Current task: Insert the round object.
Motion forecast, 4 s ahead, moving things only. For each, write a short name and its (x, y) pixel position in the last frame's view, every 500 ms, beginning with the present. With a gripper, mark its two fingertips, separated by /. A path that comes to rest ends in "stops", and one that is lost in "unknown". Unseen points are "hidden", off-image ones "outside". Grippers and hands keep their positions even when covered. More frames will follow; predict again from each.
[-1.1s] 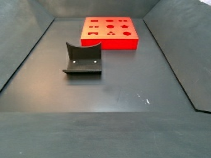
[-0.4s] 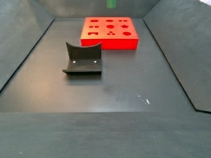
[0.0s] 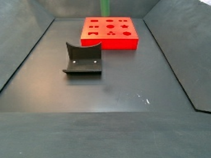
green cylinder peg: (105, 7) (107, 12) (110, 13) (109, 14) (111, 14) (110, 14) (110, 14) (111, 15) (111, 17)
robot gripper: outside (102, 9)/(112, 9) (105, 10)/(114, 10) (105, 11)/(114, 12) (106, 11)/(116, 11) (105, 11)/(114, 11) (105, 11)/(115, 12) (106, 12)/(115, 13) (106, 15)/(116, 15)

